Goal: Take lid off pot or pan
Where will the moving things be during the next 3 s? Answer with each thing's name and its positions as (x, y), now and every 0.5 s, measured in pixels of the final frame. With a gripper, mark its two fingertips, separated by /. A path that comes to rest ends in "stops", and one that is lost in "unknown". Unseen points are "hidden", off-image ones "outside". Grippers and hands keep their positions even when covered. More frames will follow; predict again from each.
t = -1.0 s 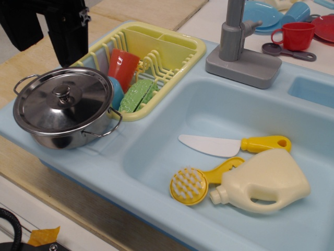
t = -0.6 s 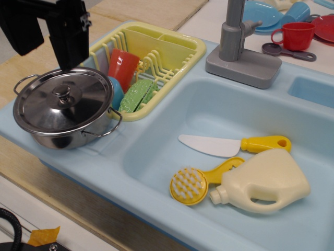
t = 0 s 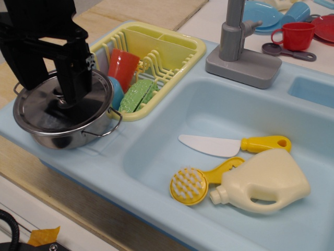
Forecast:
steel pot lid: (63, 100) (63, 100) (63, 100) (71, 82) (98, 35) (124, 41) (134, 68)
black robot gripper: (38, 85)/(72, 101) (45, 87)/(72, 102) (55, 94)/(67, 100) (64, 76)/(75, 82) (92, 31)/(102, 37) (117, 33)/(127, 38) (120, 39)/(133, 48)

